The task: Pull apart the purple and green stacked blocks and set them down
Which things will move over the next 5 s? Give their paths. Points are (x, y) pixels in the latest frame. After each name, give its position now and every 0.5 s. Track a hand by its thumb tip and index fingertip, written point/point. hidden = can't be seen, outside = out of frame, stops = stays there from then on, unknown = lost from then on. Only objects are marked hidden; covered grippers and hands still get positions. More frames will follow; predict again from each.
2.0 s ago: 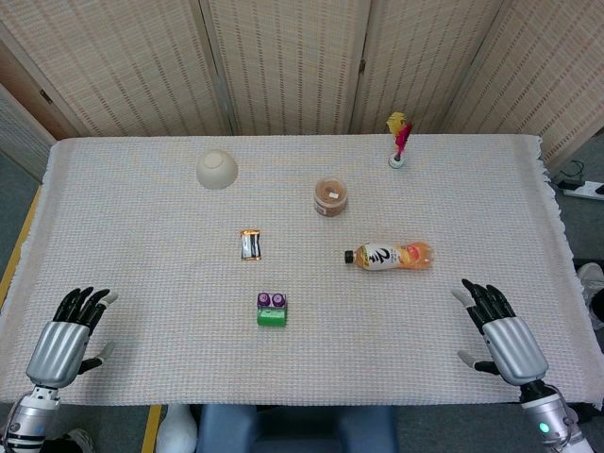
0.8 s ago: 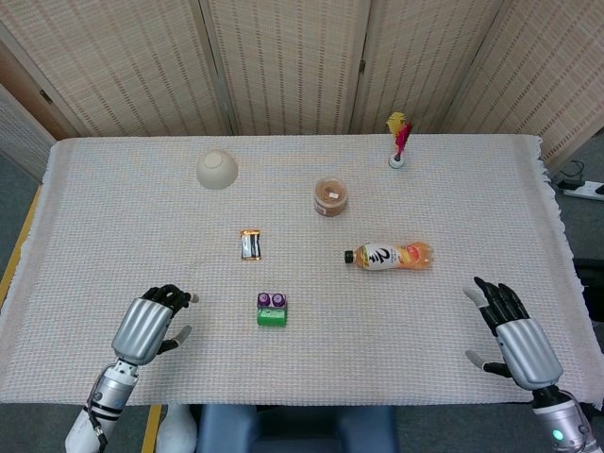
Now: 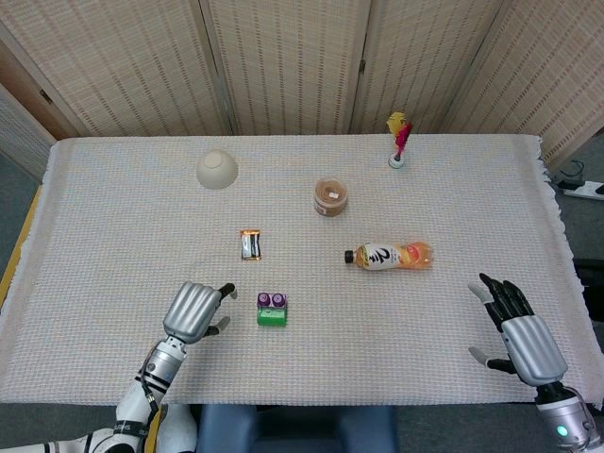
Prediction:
purple block: (272, 301) (272, 301) (272, 301) (270, 301) (269, 300) (267, 300) (268, 300) (270, 300) (264, 297) (257, 295) (255, 297)
green block: (272, 313) (272, 313) (272, 313) (272, 313) (272, 313) (272, 313) (272, 314) (273, 313) (268, 308) (262, 306) (260, 309)
left robot hand: (228, 319)/(235, 296) (251, 320)/(258, 292) (272, 317)/(277, 292) (274, 314)/(278, 289) (272, 312)/(276, 290) (270, 310)/(273, 290) (270, 310)/(272, 291) (270, 309)/(271, 292) (262, 306)/(264, 289) (254, 306)/(256, 288) (253, 307)/(253, 289)
right robot hand: (470, 348)/(469, 285) (471, 346)/(471, 283) (472, 345)/(473, 281) (472, 344)/(473, 280) (472, 344)/(473, 280) (472, 344)/(472, 280) (472, 344)/(472, 280) (471, 346)/(471, 281) (449, 349)/(448, 285) (390, 351)/(392, 286) (333, 345)/(339, 281)

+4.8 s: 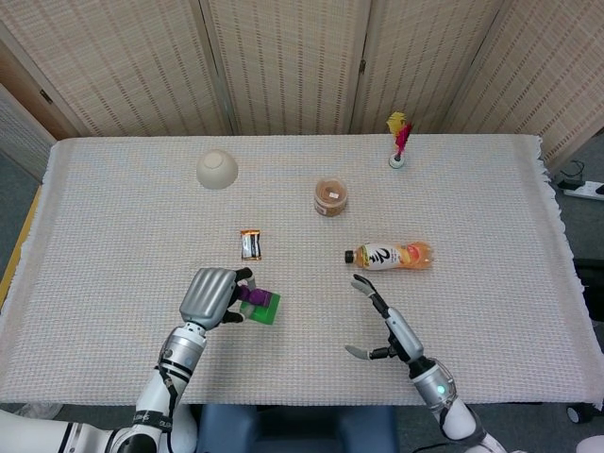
purple block: (255, 296) (256, 299) (260, 300) (269, 301) (274, 302) (277, 303) (279, 303) (275, 293) (251, 278) (232, 287) (237, 293)
green block: (260, 308) (261, 310) (267, 312) (277, 312) (283, 313) (287, 316) (293, 316) (301, 317) (311, 306) (344, 303) (363, 308)
left robot hand: (252, 307)/(253, 288) (254, 308)/(254, 290) (259, 310)/(259, 292) (267, 311)/(267, 293) (272, 312)/(272, 293) (276, 313)/(276, 294) (278, 313)/(277, 293) (273, 304)/(272, 285) (251, 288)/(247, 270) (231, 296)/(228, 279) (235, 302)/(233, 285)
right robot hand: (346, 347)/(352, 282) (312, 341)/(319, 279) (289, 336)/(296, 274) (284, 337)/(289, 275) (281, 341)/(282, 283) (280, 340)/(280, 291) (285, 334)/(285, 293) (293, 336)/(293, 295) (304, 324)/(303, 283) (355, 324)/(343, 279) (374, 325)/(362, 285)

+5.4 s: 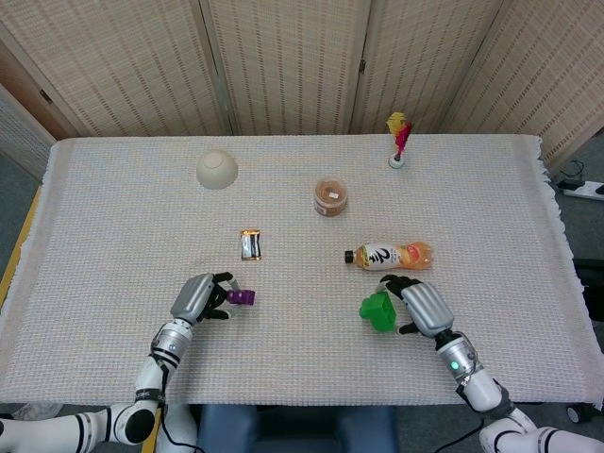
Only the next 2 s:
purple block: (241, 297) (248, 304) (251, 312) stops
green block: (378, 311) (377, 318) (375, 324) stops
left robot hand: (238, 307)/(237, 290) (243, 305)/(241, 271) (221, 306)/(225, 256) (147, 321)/(153, 269) (88, 340)/(80, 282)
right robot hand: (390, 326)/(377, 290) (392, 330)/(378, 285) (410, 333)/(395, 274) (452, 333)/(444, 270) (478, 336)/(478, 275)

